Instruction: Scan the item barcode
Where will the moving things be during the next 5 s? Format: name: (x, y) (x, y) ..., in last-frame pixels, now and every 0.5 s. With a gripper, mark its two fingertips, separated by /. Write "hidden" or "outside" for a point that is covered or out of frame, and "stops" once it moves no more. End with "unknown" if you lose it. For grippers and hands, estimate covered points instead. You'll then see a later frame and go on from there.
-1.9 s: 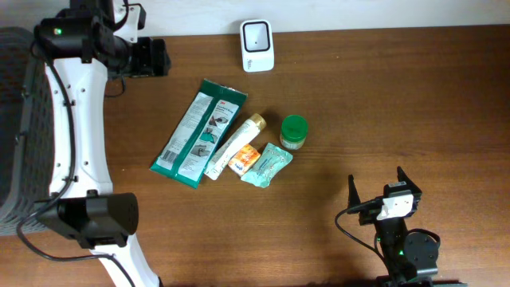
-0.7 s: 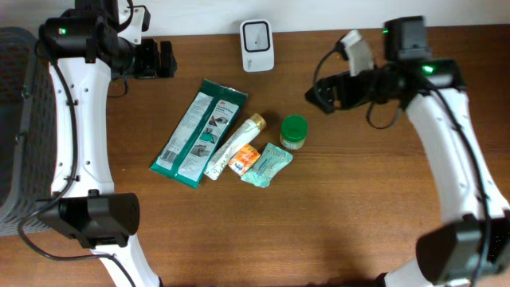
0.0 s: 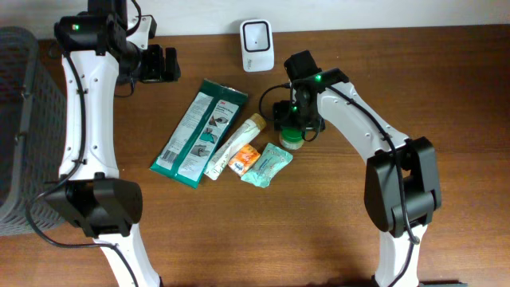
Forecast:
green-lidded jar: (292, 133) (295, 138) (297, 136) (299, 126) (301, 129) (302, 135) (303, 141) (287, 159) (270, 179) (268, 186) (272, 184)
light teal wipes packet: (267, 165) (267, 165) (267, 165) (267, 165) (267, 165) (267, 165) (267, 165) (253, 181) (238, 199) (232, 205) (231, 204)
robot's right gripper: (275, 126)/(303, 126) (282, 132)/(303, 123) (281, 128)/(313, 137) (289, 122)/(306, 115) (304, 149)/(310, 123) (282, 127)/(318, 129) (279, 121)/(314, 126) (269, 136)/(302, 135) (234, 175)/(267, 164) (248, 183)/(273, 163) (254, 184)/(288, 173)

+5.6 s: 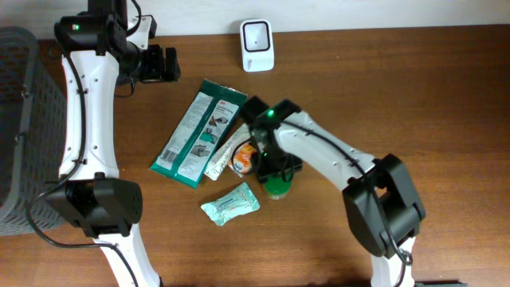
green-lidded jar: (277, 182) (295, 156) (306, 140) (307, 138) (305, 132) (304, 131) (304, 131) (294, 115) (279, 89) (269, 71) hidden
robot's right gripper: (262, 182)/(284, 175) (292, 125)/(323, 132) (298, 141)/(317, 116) (297, 147)/(312, 127) (291, 119)/(314, 123) (287, 130)/(314, 111) (291, 134)/(315, 114) (295, 131)/(312, 122) (289, 54)/(290, 57) (256, 51)/(273, 41) (255, 26)/(260, 8)

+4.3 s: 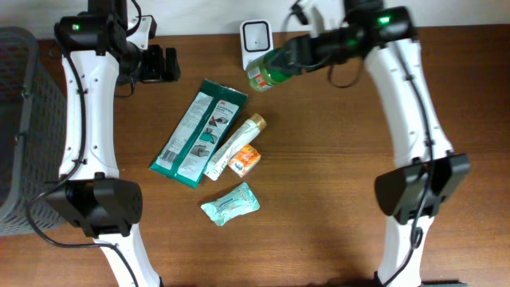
green-lidded jar: (269, 71) hidden hidden hidden (302, 114) hidden hidden hidden hidden (378, 117) (378, 117)
light teal wipes packet: (230, 204) (230, 204) (230, 204) (230, 204) (230, 204) (230, 204) (230, 204) (229, 206) (229, 208) (228, 209) (262, 186)
robot's right gripper: (270, 63)/(281, 60) (254, 27)/(264, 11) (256, 28)/(259, 9) (270, 59)/(284, 41) (339, 111)/(355, 107) (363, 112)/(397, 112) (277, 159)/(299, 153) (233, 196)/(253, 195) (248, 194)/(248, 194) (209, 212)/(217, 207) (234, 199)/(248, 197)

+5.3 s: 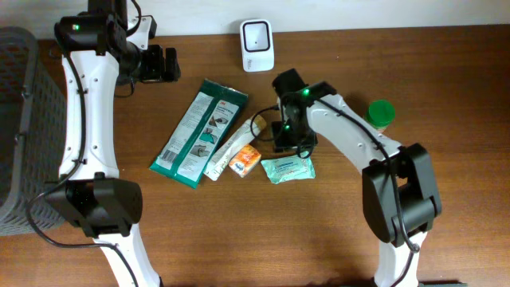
robot's left gripper: (141, 77)/(180, 73) (141, 77)/(180, 74) (202, 88)/(202, 88) (246, 121)/(246, 121) (260, 160)/(260, 160) (271, 167)/(271, 167) (269, 170)/(269, 170) (264, 174)/(280, 167) (266, 173)/(277, 168) (201, 108)/(219, 102) (210, 116)/(227, 112)
robot's right gripper: (273, 151)/(289, 150) (305, 157)/(324, 158) (291, 165)/(308, 169) (292, 164)/(305, 167) (292, 164)/(305, 167) (292, 164)/(305, 167) (289, 163)/(296, 167) (295, 155)/(295, 155) (331, 123)/(331, 123) (288, 152)/(300, 145) (292, 135)/(311, 131)

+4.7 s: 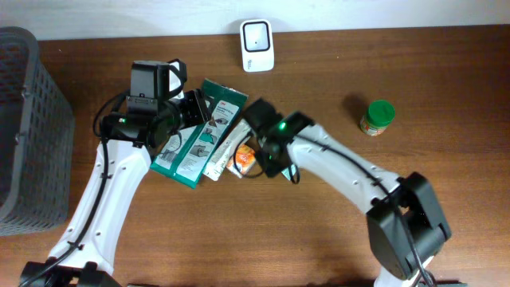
light teal wipes packet: (287, 161) (291, 158) (294, 156) (291, 160) (289, 161) (291, 164) (290, 166) (305, 145) (328, 111) (310, 71) (281, 26)
robot's left gripper: (193, 108)/(211, 103) (247, 131)/(254, 130) (272, 147)/(276, 146) (278, 155)/(283, 154) (282, 162)/(282, 162) (281, 167)/(281, 167) (272, 156)/(272, 156) (273, 156)/(273, 156) (194, 90)/(194, 90) (112, 100)/(154, 88) (112, 100)/(154, 89)
robot's right gripper: (270, 165)/(283, 157) (302, 138)/(319, 138) (305, 136)/(319, 138) (296, 148)/(307, 150) (296, 146)/(300, 148) (296, 149)/(302, 150) (297, 159)/(303, 161) (311, 142)/(311, 142) (343, 99)/(343, 99) (339, 81)/(340, 81) outside

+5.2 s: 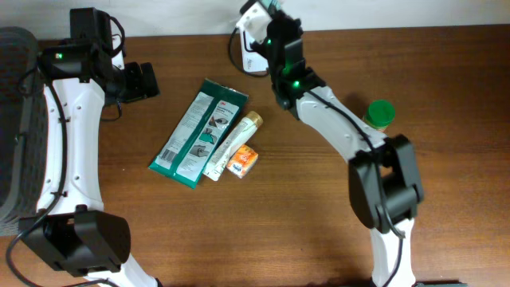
green-lidded jar: (378, 117) (378, 117) (378, 117) (378, 117) hidden hidden (389, 113) stops
light teal wipes packet: (269, 11) (260, 25) (260, 21) (261, 27) hidden hidden (346, 129) stops
small orange pack: (242, 161) (242, 161) (242, 161) (242, 161) (242, 161) (242, 161) (242, 161) (242, 162) (242, 162) (256, 160) (280, 156)
robot's right gripper: (268, 11)/(268, 11) (260, 29)/(260, 29) (259, 18)/(260, 18) (264, 23)/(264, 23) (344, 90)/(344, 90) (385, 107)/(386, 107) (361, 105)/(386, 109) (267, 133)/(279, 136) (247, 156)/(258, 160) (271, 164)/(272, 164) (293, 147)/(312, 143)

